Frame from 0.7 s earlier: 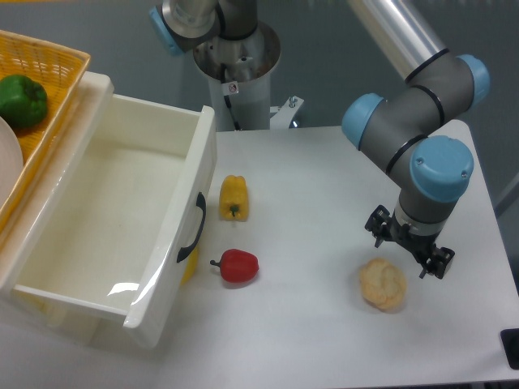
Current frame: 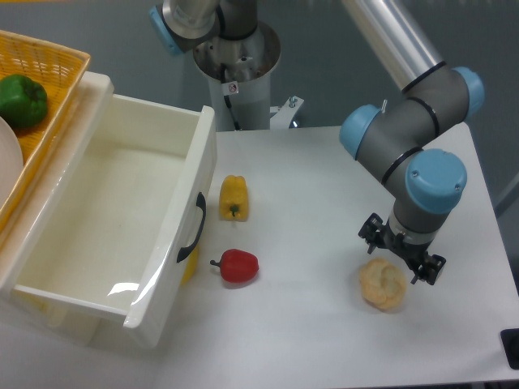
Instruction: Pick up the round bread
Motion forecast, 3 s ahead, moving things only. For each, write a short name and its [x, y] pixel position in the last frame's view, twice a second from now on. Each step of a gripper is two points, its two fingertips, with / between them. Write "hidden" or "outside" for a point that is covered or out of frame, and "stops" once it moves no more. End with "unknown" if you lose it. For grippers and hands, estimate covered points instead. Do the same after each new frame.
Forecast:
round bread: [382, 284] [382, 284] [382, 284] [382, 284] [387, 285] [398, 288] [407, 289]
gripper: [411, 278]/[371, 250] [401, 278]/[361, 254] [389, 278]/[351, 257] [392, 285]/[354, 264] [377, 278]/[377, 278] [386, 279]/[386, 279] [400, 273]/[400, 273]

